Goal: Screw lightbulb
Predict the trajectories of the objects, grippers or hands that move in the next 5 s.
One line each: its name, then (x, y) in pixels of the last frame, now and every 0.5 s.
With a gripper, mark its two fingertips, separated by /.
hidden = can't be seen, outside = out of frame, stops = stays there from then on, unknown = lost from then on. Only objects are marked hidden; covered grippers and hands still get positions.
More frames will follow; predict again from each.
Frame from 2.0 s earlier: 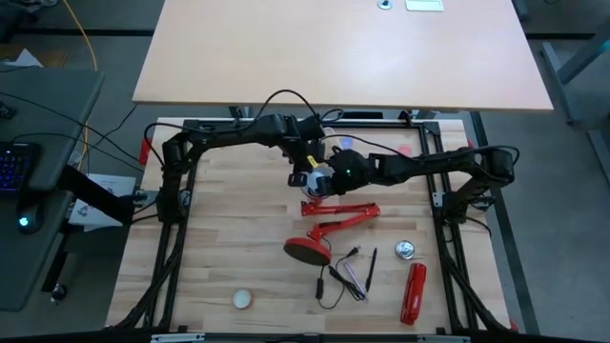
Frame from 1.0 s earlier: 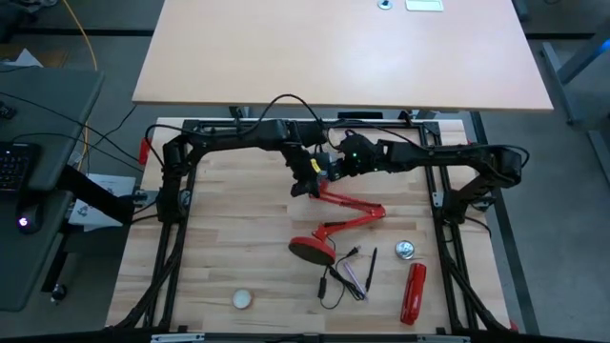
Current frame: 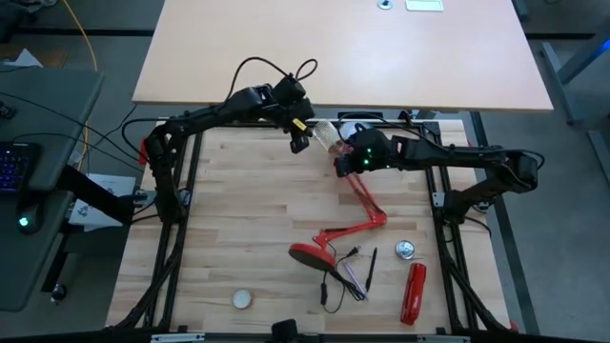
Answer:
red desk lamp: (342, 205) (346, 201) (349, 198) (349, 198) (349, 198) (349, 197) (348, 190) (344, 184) (339, 181) (338, 179) (355, 184)
white light bulb: (355, 134) (366, 128) (375, 126) (376, 127) (376, 127) (377, 126) (374, 119) (364, 115) (349, 115) (345, 115) (383, 118)
clear ribbed cup: (327, 135) (327, 135) (327, 135) (328, 135) (328, 135) (328, 135) (328, 135) (316, 140) (296, 148) (276, 157) (254, 168)
black power cord: (340, 282) (340, 282) (340, 282) (340, 282) (340, 282) (340, 282) (342, 277) (344, 274) stops
robot's left gripper: (311, 134)/(311, 134) (308, 145)/(308, 145) (305, 199)/(305, 199) (268, 214)/(268, 214) (274, 258)/(274, 258) (297, 262)/(297, 262) (304, 247)/(304, 247) (302, 235)/(302, 235) (299, 232)/(299, 232) stops
robot's right gripper: (335, 164)/(335, 164) (335, 166)/(335, 166) (376, 166)/(376, 166) (379, 165)/(379, 165) (380, 161)/(380, 161) (380, 163)/(380, 163) (368, 154)/(368, 154) (358, 164)/(358, 164) (352, 173)/(352, 173) stops

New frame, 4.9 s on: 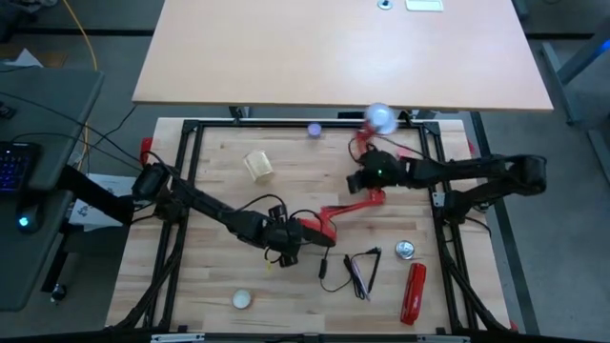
red desk lamp: (354, 183) (362, 188) (366, 191) (365, 188) (363, 188) (360, 189) (357, 192) (358, 194) (359, 195) (356, 195) (360, 190)
white light bulb: (379, 116) (398, 124) (407, 127) (406, 124) (398, 130) (387, 142) (377, 153) (377, 156) (378, 156) (379, 152) (401, 136)
clear ribbed cup: (258, 166) (236, 175) (217, 183) hidden hidden hidden (208, 189) stops
robot's left gripper: (297, 235)/(297, 235) (294, 233)/(294, 233) (300, 230)/(300, 230) (300, 229)/(300, 229) (304, 215)/(304, 215) (306, 204)/(306, 204) (306, 187)/(306, 187) (307, 184)/(307, 184) (308, 182)/(308, 182) (298, 186)/(298, 186) (294, 174)/(294, 174)
robot's right gripper: (347, 178)/(347, 178) (358, 170)/(366, 167) (375, 161)/(386, 161) (370, 164)/(381, 164) (370, 164)/(371, 164) (361, 179)/(362, 178) (353, 199)/(354, 198) (350, 207)/(355, 204) (352, 208)/(363, 202) (351, 200)/(363, 195) (344, 197)/(355, 190)

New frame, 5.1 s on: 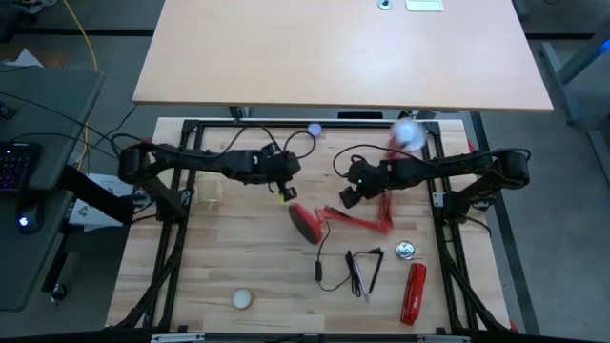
red desk lamp: (361, 189) (368, 183) (368, 183) (368, 183) (368, 181) (369, 179) (369, 176) (370, 173) (367, 170) (356, 167) (349, 166)
white light bulb: (406, 132) (421, 129) (421, 128) (421, 128) (421, 126) (421, 123) (422, 123) (422, 122) (417, 122) (393, 121) (376, 120)
black power cord: (345, 268) (345, 268) (345, 268) (345, 268) (345, 267) (345, 264) (345, 262) (344, 259) (344, 257) (344, 253) (344, 251)
robot's left gripper: (292, 171)/(292, 171) (280, 163)/(280, 163) (281, 222)/(281, 222) (287, 226)/(287, 226) (292, 215)/(292, 215) (292, 212)/(292, 212) (297, 220)/(297, 220) (306, 223)/(306, 223) (301, 205)/(301, 205) (297, 195)/(297, 195) (295, 192)/(295, 192)
robot's right gripper: (345, 197)/(356, 191) (345, 191)/(356, 185) (376, 162)/(389, 164) (380, 165)/(391, 168) (392, 169)/(403, 174) (391, 158)/(401, 163) (390, 159)/(400, 163) (388, 160)/(399, 164) (377, 164)/(388, 164) (359, 171)/(368, 169) (348, 175)/(354, 172)

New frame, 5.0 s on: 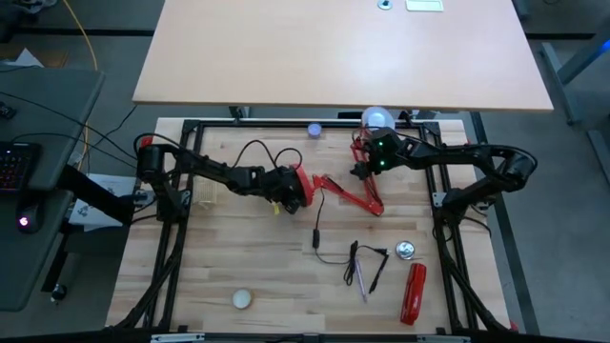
red desk lamp: (349, 166) (343, 175) (344, 185) (343, 197) (337, 198) (336, 200) (333, 201) (328, 199) (322, 195) stops
white light bulb: (376, 120) (356, 127) (340, 127) (338, 124) (327, 126) (325, 128) (325, 128) (323, 127) (319, 123) stops
clear ribbed cup: (204, 190) (202, 190) (203, 190) hidden hidden hidden hidden hidden hidden (218, 188) (214, 188)
black power cord: (344, 251) (346, 255) (352, 270) (362, 291) (362, 291) (362, 291) (362, 292) (360, 292) stops
lavender pen: (361, 281) (361, 281) (364, 283) (378, 288) stops
robot's left gripper: (295, 192)/(295, 192) (291, 187)/(291, 187) (282, 184)/(282, 184) (283, 221)/(283, 221) (336, 249)/(336, 249) (351, 253)/(351, 253) (342, 251)/(342, 251) (327, 247)/(327, 247) (334, 244)/(334, 244) (338, 177)/(338, 177) (316, 91)/(316, 91)
robot's right gripper: (348, 175)/(354, 172) (346, 185)/(349, 180) (344, 187)/(346, 181) (345, 183)/(348, 178) (337, 185)/(341, 181) (337, 188)/(341, 183) (337, 187)/(341, 182) (343, 202)/(344, 196) (335, 183)/(337, 176) (331, 144)/(333, 138) (326, 123)/(329, 118)

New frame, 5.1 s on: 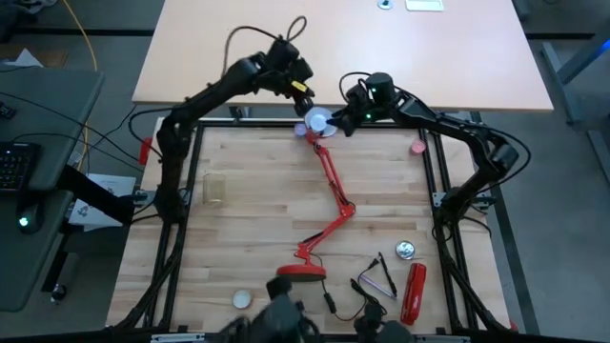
red desk lamp: (321, 194) (321, 194) (321, 195) (318, 196) (319, 200) (323, 208) stops
white light bulb: (318, 122) (318, 122) (317, 122) (313, 124) (314, 128) (321, 135) (321, 135) (321, 135) (318, 133) stops
robot's left gripper: (314, 93)/(314, 93) (304, 84)/(308, 88) (306, 92)/(312, 98) (301, 105)/(308, 112) (311, 125)/(315, 131) (317, 124)/(318, 125) (324, 138)/(324, 138) (316, 108)/(316, 108) (323, 113)/(323, 113) (320, 118)/(320, 118) (319, 123)/(319, 123)
robot's right gripper: (328, 122)/(332, 116) (318, 118)/(324, 111) (317, 128)/(322, 120) (315, 130)/(319, 122) (325, 124)/(325, 123) (333, 122)/(333, 122) (329, 127)/(329, 127) (329, 147)/(329, 147) (315, 141)/(315, 141) stops

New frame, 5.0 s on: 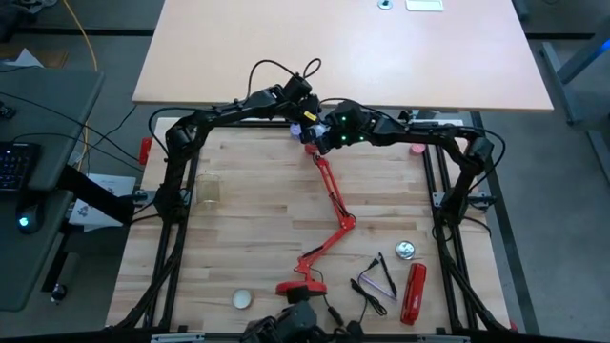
white light bulb: (316, 131) (317, 131) (320, 131) (320, 131) (320, 131) (320, 131) (319, 131) (329, 132) stops
robot's left gripper: (319, 123)/(319, 123) (313, 127)/(313, 127) (321, 131)/(321, 131) (319, 110)/(319, 110) (322, 112)/(322, 112) (320, 118)/(320, 118) (316, 127)/(316, 127) (325, 143)/(325, 143) (325, 110)/(325, 110) (333, 118)/(333, 118) (333, 121)/(333, 121)
robot's right gripper: (316, 141)/(316, 141) (327, 134)/(327, 134) (341, 115)/(341, 115) (324, 134)/(324, 134) (322, 137)/(322, 137) (320, 142)/(320, 142) (326, 134)/(326, 134) (340, 106)/(340, 106) (330, 133)/(330, 133) (334, 138)/(334, 138) (331, 142)/(331, 142)

